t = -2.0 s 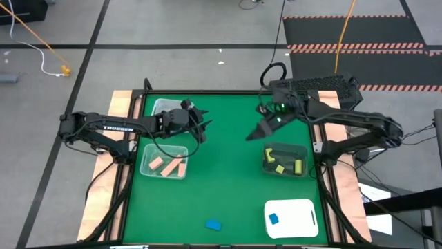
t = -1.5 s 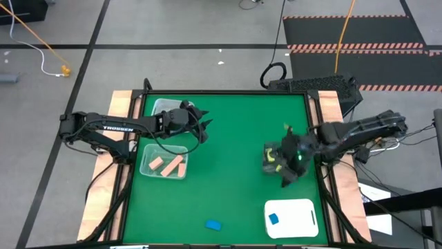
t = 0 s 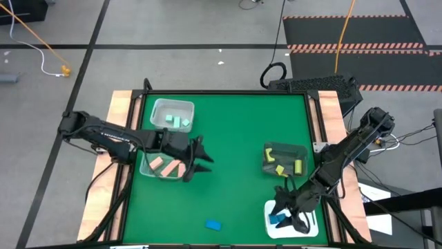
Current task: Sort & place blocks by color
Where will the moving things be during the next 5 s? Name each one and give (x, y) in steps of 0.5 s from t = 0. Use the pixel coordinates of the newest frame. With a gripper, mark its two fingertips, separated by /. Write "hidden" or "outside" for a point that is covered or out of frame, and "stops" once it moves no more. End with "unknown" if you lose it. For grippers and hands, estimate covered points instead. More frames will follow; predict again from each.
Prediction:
robot's left gripper: (214, 161)/(212, 170) (200, 186)/(196, 195) (189, 202)/(186, 211) (184, 207)/(181, 217) (182, 208)/(180, 218) (184, 205)/(183, 214) stops
robot's right gripper: (277, 227)/(272, 217) (259, 209)/(258, 200) (235, 208)/(235, 199) (222, 214)/(223, 204) (216, 220)/(216, 210) (213, 236)/(211, 226) (215, 232)/(214, 221) (218, 232)/(216, 222) (211, 222)/(211, 213) (210, 226)/(209, 216) (206, 219)/(205, 210)

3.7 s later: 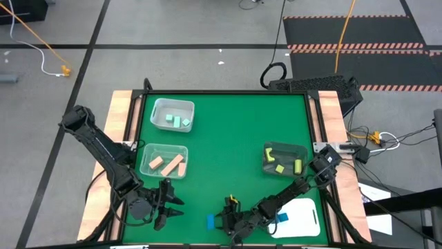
robot's left gripper: (184, 205)/(183, 214) (184, 205)/(183, 214) (182, 208)/(183, 216) (184, 206)/(185, 213) (189, 215)/(188, 223) (205, 221)/(201, 231) (202, 220)/(196, 227) (208, 210)/(201, 215) (219, 220)/(212, 225) (208, 217)/(201, 222) (198, 207)/(192, 214)
robot's right gripper: (216, 225)/(215, 216) (211, 223)/(210, 213) (209, 225)/(208, 215) (207, 222)/(206, 212) (219, 218)/(218, 208) (250, 208)/(250, 197) (261, 202)/(262, 191) stops

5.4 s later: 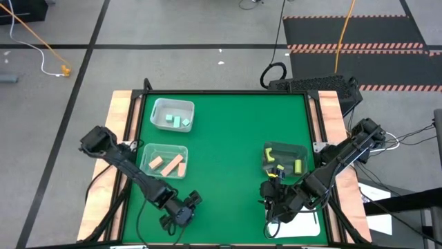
long blue block: hidden hidden (207, 206) (221, 190) (229, 171) (231, 160) (232, 157) (236, 155) (257, 173) (289, 203) (291, 221)
robot's left gripper: (193, 215)/(186, 221) (194, 211)/(188, 216) (210, 205)/(206, 211) (231, 182)/(230, 190) (233, 167)/(233, 175) (235, 156)/(236, 163) (236, 153)/(237, 160) (236, 151)/(237, 162) (231, 147)/(233, 158) (201, 135)/(204, 145) (188, 131)/(192, 139)
robot's right gripper: (259, 200)/(261, 189) (253, 205)/(255, 195) (243, 200)/(244, 191) (233, 186)/(235, 176) (228, 178)/(230, 168) (223, 162)/(226, 152) (222, 161)/(224, 150) (222, 158)/(224, 153) (247, 167)/(248, 162) (289, 215)/(289, 211) (298, 225)/(302, 218)

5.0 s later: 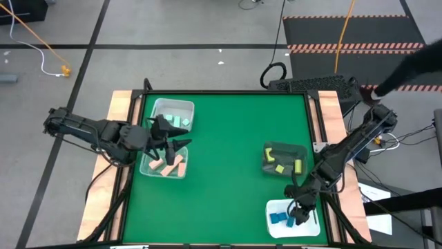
robot's left gripper: (188, 131)/(192, 139) (187, 129)/(190, 139) (176, 121)/(179, 130) (171, 116)/(175, 124) (179, 119)/(183, 127) (180, 119)/(184, 127) (180, 119)/(184, 126) (181, 117)/(185, 125) (184, 114)/(189, 122) (169, 111)/(174, 119) (173, 118)/(177, 125)
robot's right gripper: (298, 225)/(302, 218) (297, 219)/(298, 212) (284, 185)/(283, 177) (281, 167)/(280, 159) (280, 146)/(281, 137) (273, 132)/(275, 124) stops

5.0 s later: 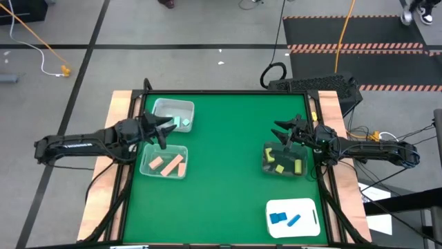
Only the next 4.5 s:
robot's left gripper: (173, 118)/(177, 125) (174, 121)/(178, 128) (175, 122)/(178, 129) (176, 126)/(179, 132) stops

